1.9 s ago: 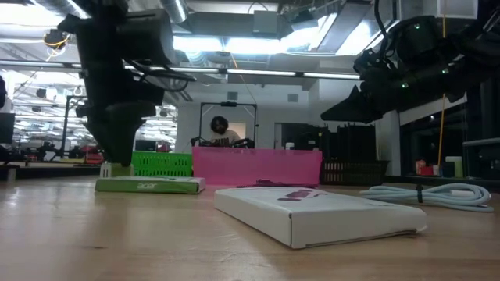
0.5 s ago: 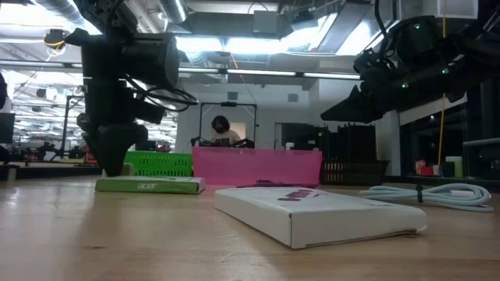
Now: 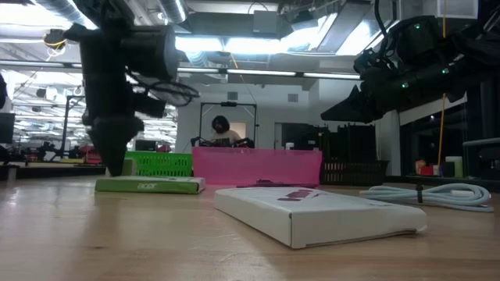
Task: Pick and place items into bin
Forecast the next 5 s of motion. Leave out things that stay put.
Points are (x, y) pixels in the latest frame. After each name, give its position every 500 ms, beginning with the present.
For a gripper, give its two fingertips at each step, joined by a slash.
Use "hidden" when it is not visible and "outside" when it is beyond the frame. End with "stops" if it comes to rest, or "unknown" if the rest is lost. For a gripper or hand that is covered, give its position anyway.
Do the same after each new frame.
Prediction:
small green charger: (122, 168) (148, 118) (160, 92) (163, 81) (165, 72) (171, 64) (188, 61) (217, 67) (234, 73) (237, 71) (241, 69)
robot's left gripper: (114, 170)/(117, 174) (143, 122)/(145, 123) (162, 93)/(163, 92) (173, 86)/(169, 81) (176, 75)/(172, 71) (176, 72)/(173, 68) (190, 71)/(188, 66) (227, 80)/(226, 76) (240, 80)/(240, 76) (241, 79)/(240, 73) (248, 79)/(248, 74)
robot's right gripper: (322, 121)/(322, 121) (322, 121)/(322, 121) (322, 120)/(322, 121) (321, 118)/(321, 118) (321, 118)/(321, 118) (318, 105)/(318, 105) (316, 86)/(316, 90) (295, 77)/(294, 84) (253, 81)/(254, 89) (248, 71)/(249, 81) (246, 62)/(248, 73)

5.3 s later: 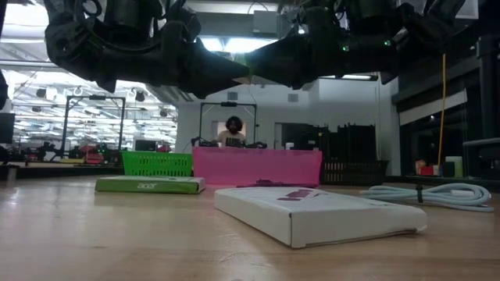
small green charger: (243, 69) (245, 71) (246, 72) (246, 73) (246, 73) (251, 71) (276, 69) (299, 84) (312, 100) (337, 107) (354, 117)
robot's left gripper: (249, 77)/(248, 72) (252, 81)/(252, 76) (252, 81)/(252, 75) (251, 85)/(251, 79) (245, 94)/(244, 90) (222, 77)/(217, 73) (193, 73)/(191, 72) (177, 72)/(177, 72) stops
robot's right gripper: (246, 62)/(248, 73) (247, 66)/(248, 75) (247, 71)/(248, 76) (247, 72)/(248, 76) (247, 71)/(248, 76) (248, 74)/(249, 78) (279, 70)/(279, 74) (296, 82)/(299, 86) (310, 101)/(316, 103) (334, 108)/(341, 109) (350, 118)/(357, 118)

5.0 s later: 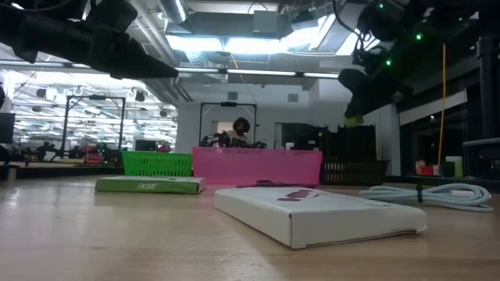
small green charger: (354, 117) (360, 138) (364, 149) (365, 154) (364, 167) (364, 173) hidden hidden hidden hidden hidden
robot's left gripper: (178, 74)/(178, 74) (178, 74)/(178, 74) (178, 74)/(178, 73) (178, 74)/(178, 74) (178, 74)/(178, 74) (178, 74)/(178, 74) (178, 74)/(178, 74) (178, 74)/(178, 74) (177, 77)/(177, 77) (159, 114)/(159, 114) (127, 126)/(127, 126)
robot's right gripper: (350, 118)/(357, 118) (357, 141)/(364, 142) (360, 147)/(367, 148) (359, 151)/(366, 152) (358, 155)/(368, 156) (357, 155)/(369, 156) (338, 141)/(343, 142) (317, 114)/(318, 114) (307, 102)/(307, 102) (279, 106)/(279, 106) (228, 120)/(228, 120)

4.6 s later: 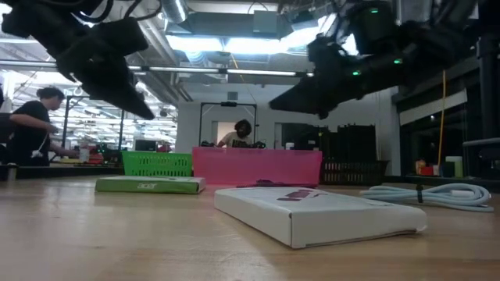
green Acer box: (150, 184) (150, 184) (150, 184) (150, 184) (150, 180) (152, 180) (153, 180) (154, 179) (152, 175) (150, 169) (161, 159)
white flat box: (316, 214) (316, 214) (316, 214) (316, 214) (316, 214) (316, 214) (315, 211) (310, 203) (297, 210) stops
robot's left gripper: (152, 118)/(152, 118) (126, 128)/(126, 128) (123, 162)/(123, 162) (131, 165)/(131, 165) (127, 180)/(127, 180) (127, 180)/(127, 180) (127, 181)/(127, 181) (127, 181)/(127, 181) (127, 181)/(127, 181) (135, 179)/(135, 179) (137, 177)/(137, 177)
robot's right gripper: (270, 110)/(270, 110) (220, 119)/(220, 119) (218, 126)/(219, 126) (219, 128)/(220, 128) (219, 128)/(219, 128) (221, 124)/(221, 124) (210, 161)/(213, 152) (200, 187)/(201, 168) (195, 183)/(196, 164) (188, 176)/(188, 162) (193, 169)/(193, 168)

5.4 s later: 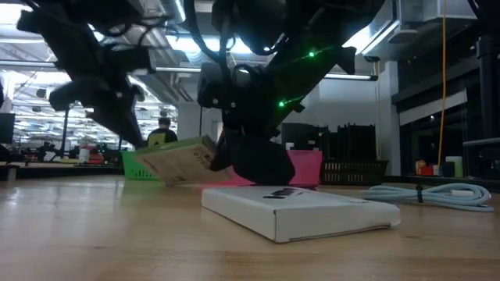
green Acer box: (184, 162) (205, 121) (245, 78) (258, 76) (262, 84) (262, 99) (264, 129) (264, 150) (265, 152) (264, 157) (263, 163)
robot's left gripper: (140, 145)/(140, 145) (134, 115)/(133, 115) (133, 118)/(133, 118) (131, 119)/(131, 119) (127, 120)/(127, 120) (128, 119)/(128, 120) (128, 119)/(128, 119) (128, 119)/(128, 119) (128, 119)/(128, 119) (128, 119)/(128, 119) (132, 115)/(132, 115)
robot's right gripper: (215, 170)/(215, 169) (233, 126)/(233, 125) (269, 88)/(269, 88) (282, 87)/(282, 87) (279, 87)/(280, 86) (278, 99)/(278, 98) (285, 134)/(285, 133) (287, 150)/(286, 149) (287, 151)/(286, 149) (287, 153)/(287, 147) (281, 141)/(282, 132)

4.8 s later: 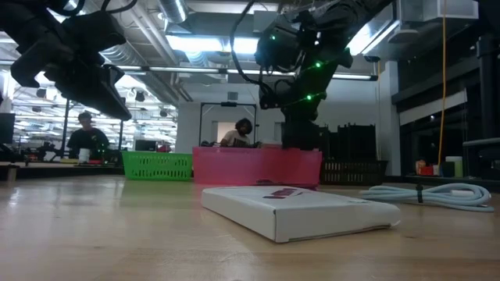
coiled light blue cable: (429, 197) (429, 197) (429, 197) (429, 197) (429, 197) (429, 197) (429, 197) (429, 197) (429, 197) (428, 197) (390, 146)
robot's left gripper: (129, 119)/(129, 119) (133, 114)/(132, 114) (135, 113)/(134, 113) (155, 88)/(155, 88) (172, 83)/(171, 83) (180, 75)/(178, 72) stops
robot's right gripper: (285, 151)/(286, 143) (285, 136)/(286, 128) (300, 102)/(302, 99) (349, 111)/(352, 112) (406, 108)/(405, 113) (461, 127)/(458, 131) (440, 140)/(438, 142) (449, 189)/(445, 183) (455, 226)/(451, 213) (454, 221)/(453, 220) (409, 162)/(409, 161)

